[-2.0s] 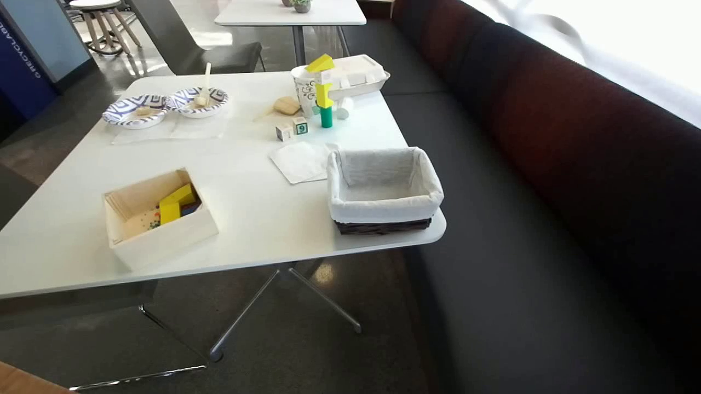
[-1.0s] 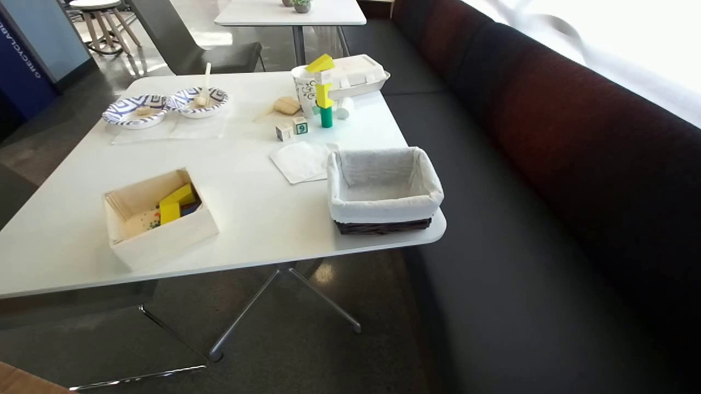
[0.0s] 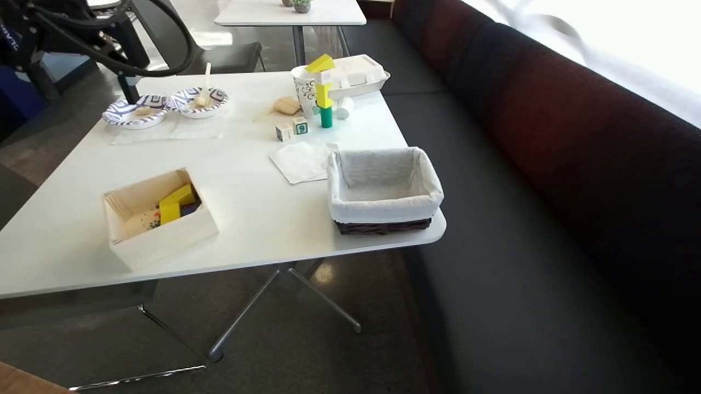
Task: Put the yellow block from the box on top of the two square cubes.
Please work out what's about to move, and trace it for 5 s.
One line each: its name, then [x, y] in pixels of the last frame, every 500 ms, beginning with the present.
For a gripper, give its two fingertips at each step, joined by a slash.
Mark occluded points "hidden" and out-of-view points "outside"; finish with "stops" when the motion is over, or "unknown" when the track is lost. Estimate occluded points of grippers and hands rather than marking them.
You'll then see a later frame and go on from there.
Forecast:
gripper: [133, 101]/[57, 100] [137, 113]/[61, 112] [158, 159]/[90, 161] [164, 194]/[100, 195] [169, 198]/[107, 200] [180, 195]/[122, 199] [177, 204]/[138, 207] [187, 208]/[157, 212] [183, 205]/[176, 206] [180, 205]/[178, 206] [165, 208]/[162, 208]

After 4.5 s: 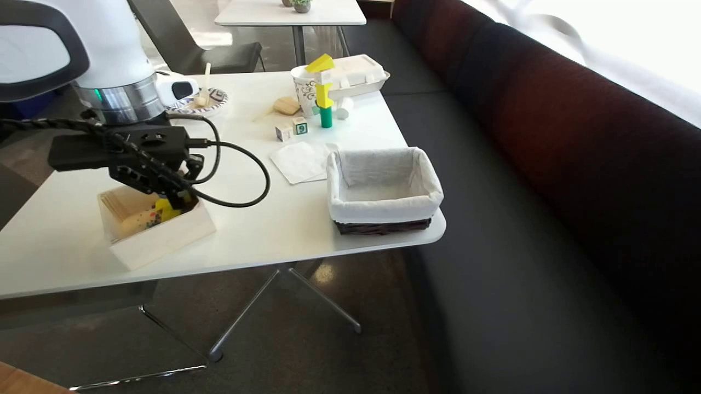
yellow rectangular block: [168, 211] [168, 211] [168, 211] [168, 211] [168, 211] [170, 210] [163, 207] [155, 194] [171, 170] [179, 165] [205, 149]
gripper: [180, 205]/[177, 206] [165, 207]/[162, 207] [180, 200]/[149, 203] [183, 201]/[137, 205] [184, 210]/[148, 214] [185, 210]/[166, 213] [179, 206]/[159, 209] [168, 188]/[147, 188] [187, 161]/[166, 162] [195, 157]/[175, 157] [224, 140]/[206, 140]

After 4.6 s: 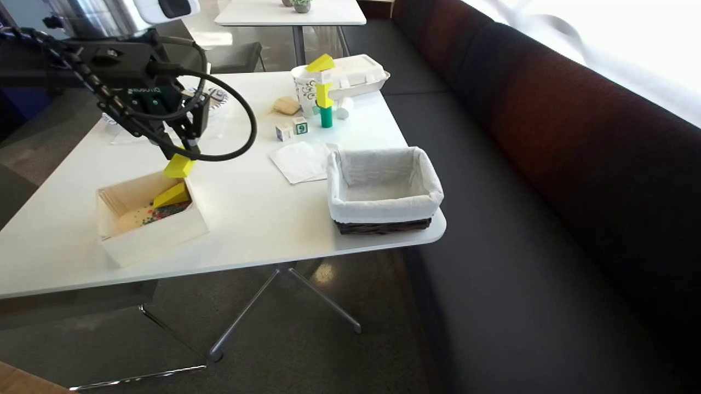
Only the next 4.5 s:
yellow rectangular block: [181, 164] [211, 146] [242, 127] [271, 109] [274, 109] [280, 110] [286, 117] [290, 120] stops
gripper: [195, 157]/[175, 157] [235, 132]/[219, 131] [263, 114]/[251, 109] [277, 113]/[269, 107] [279, 112]/[271, 105] [284, 112]/[277, 105] [290, 119]/[283, 113] [296, 122]/[289, 116] [300, 123]/[287, 111] [300, 106]/[280, 92]

